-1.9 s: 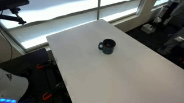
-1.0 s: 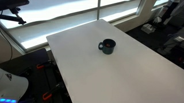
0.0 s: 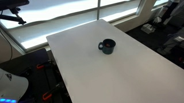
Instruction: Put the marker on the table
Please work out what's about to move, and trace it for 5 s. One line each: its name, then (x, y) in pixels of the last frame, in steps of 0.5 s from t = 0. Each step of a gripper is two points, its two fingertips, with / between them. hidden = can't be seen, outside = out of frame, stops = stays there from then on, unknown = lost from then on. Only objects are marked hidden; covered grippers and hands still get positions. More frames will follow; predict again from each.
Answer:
gripper: outside outside outside outside (112, 6)/outside (114, 22)/(104, 13) (114, 23)/(104, 14) (114, 26)/(104, 17) (115, 35)/(107, 26) (116, 36)/(107, 26) (118, 37)/(109, 28)

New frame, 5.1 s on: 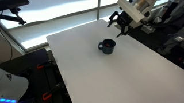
red marker: (108, 47) (108, 47) (108, 47) (108, 47) (108, 47) (108, 47) (108, 47) (108, 46) (107, 46) (109, 44) (114, 39)
gripper: (117, 37)/(109, 28) (114, 39)/(106, 30) (113, 42)/(105, 33) (112, 44)/(105, 35) (112, 46)/(105, 37) (112, 47)/(105, 38) (111, 48)/(105, 39) (109, 47)/(105, 42) (107, 46)/(106, 44) (107, 45)/(106, 44) (115, 38)/(113, 36)

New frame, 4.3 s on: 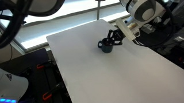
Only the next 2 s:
red marker: (107, 45) (113, 41) (118, 36) (121, 38) (117, 45)
gripper: (107, 46)/(106, 44) (111, 41)/(110, 39) (120, 34)/(119, 32) (122, 36)/(121, 35) (118, 46)/(117, 44)

